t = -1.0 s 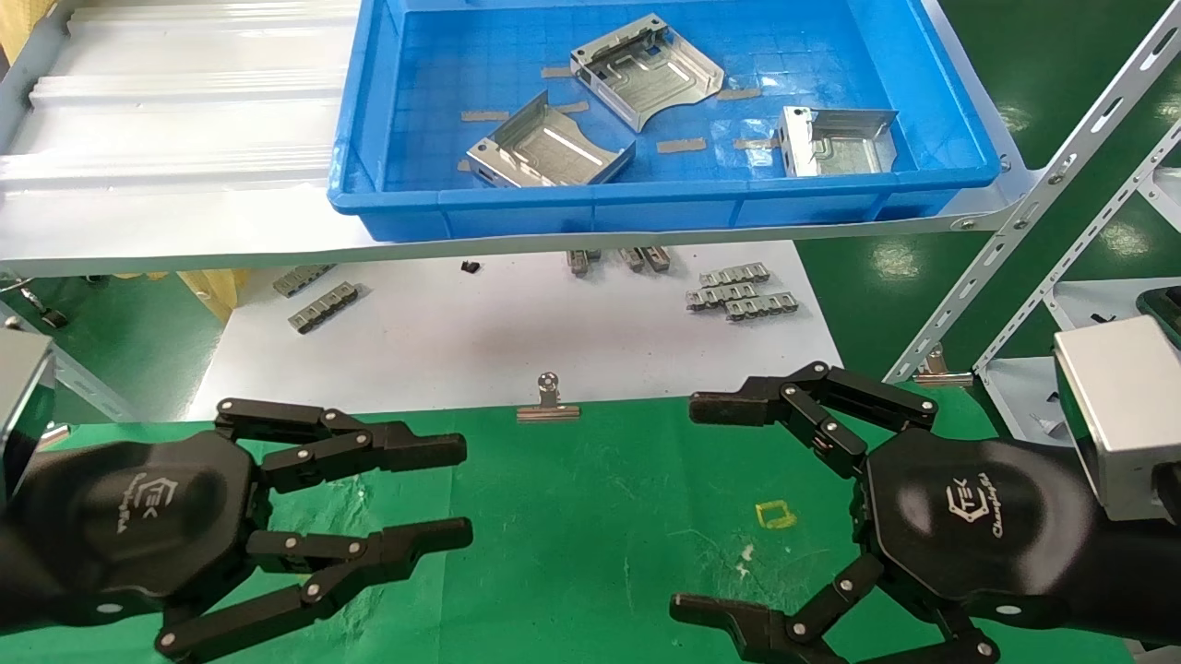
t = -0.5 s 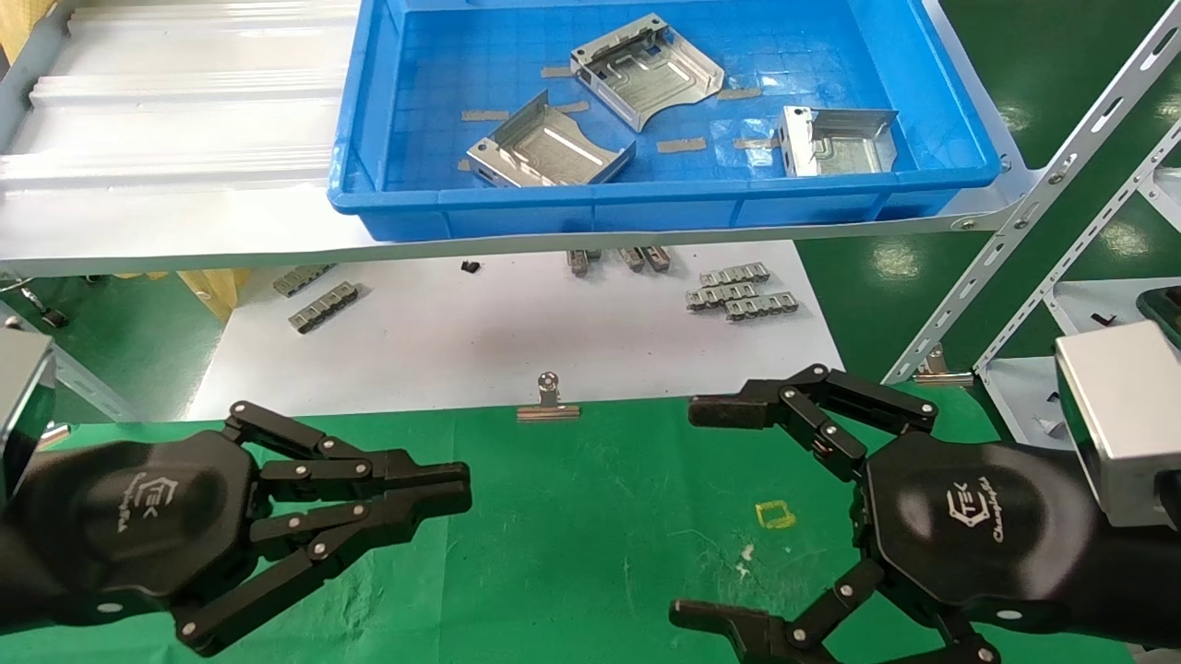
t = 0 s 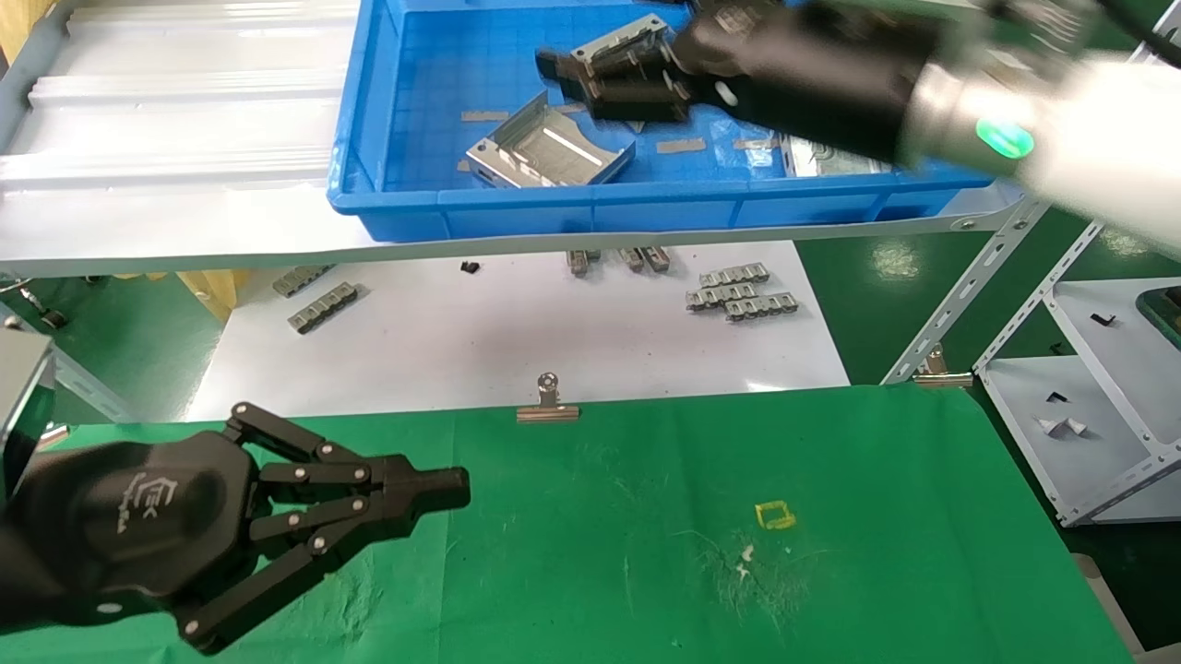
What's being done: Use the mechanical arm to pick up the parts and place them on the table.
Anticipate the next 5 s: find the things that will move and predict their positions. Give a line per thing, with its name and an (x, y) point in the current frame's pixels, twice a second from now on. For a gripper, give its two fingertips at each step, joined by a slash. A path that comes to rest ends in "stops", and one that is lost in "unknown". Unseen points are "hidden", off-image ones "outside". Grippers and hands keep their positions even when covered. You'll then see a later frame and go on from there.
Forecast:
silver sheet-metal bracket: (646, 70) (646, 70) (646, 70) (650, 66) (662, 57) (652, 29) (675, 160) (786, 478) (821, 520) (782, 515) (784, 504)
left gripper: (467, 478)/(469, 496) (467, 478)/(469, 496) (467, 471)/(470, 504) (461, 455)/(466, 526) (447, 425)/(453, 569) (436, 407)/(443, 595) stops
right gripper: (537, 57)/(541, 70) (600, 68)/(578, 94) (604, 79)/(589, 94) (610, 82)/(600, 91) (619, 75)/(610, 83) (611, 65)/(606, 75) (642, 222)/(643, 235) (777, 552)/(779, 563) (806, 575)/(808, 583) (773, 570)/(775, 577) (760, 521)/(769, 546)

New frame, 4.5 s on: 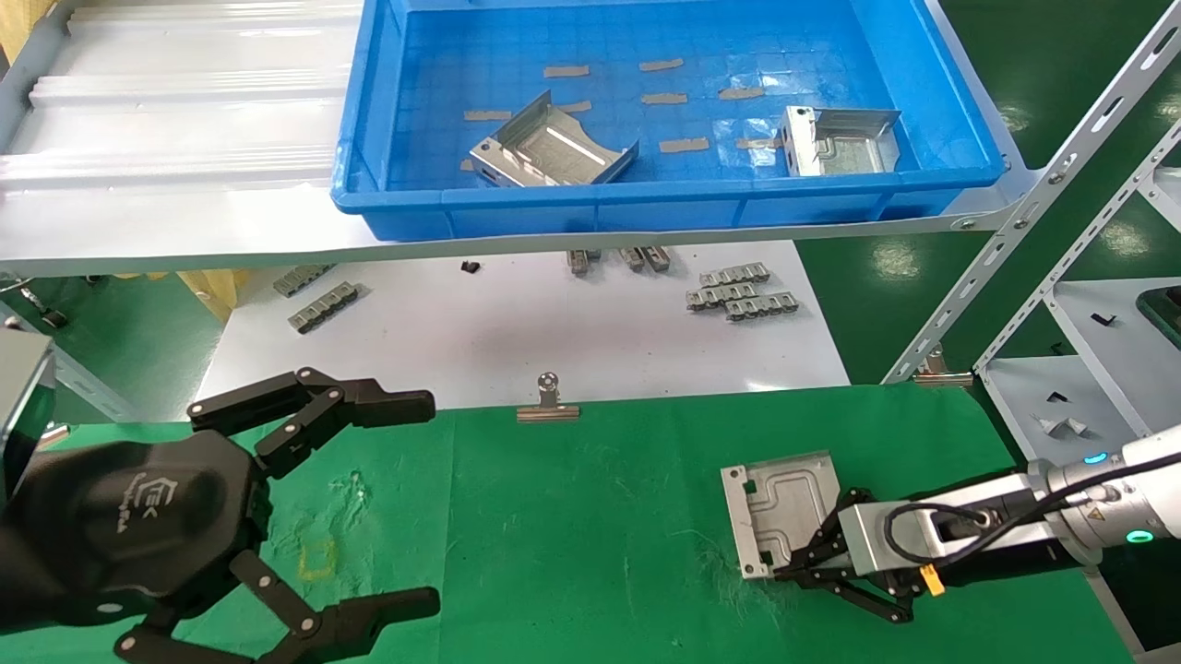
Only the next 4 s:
silver sheet-metal bracket: (782, 515) (784, 504) (785, 493) stops
right gripper: (773, 570)/(775, 577) (760, 521)/(769, 546) (746, 472)/(762, 515) (732, 420)/(743, 484) (717, 364)/(705, 452) (698, 338)/(672, 446) (684, 355)/(659, 481) (684, 370)/(661, 519) (688, 389)/(668, 564)

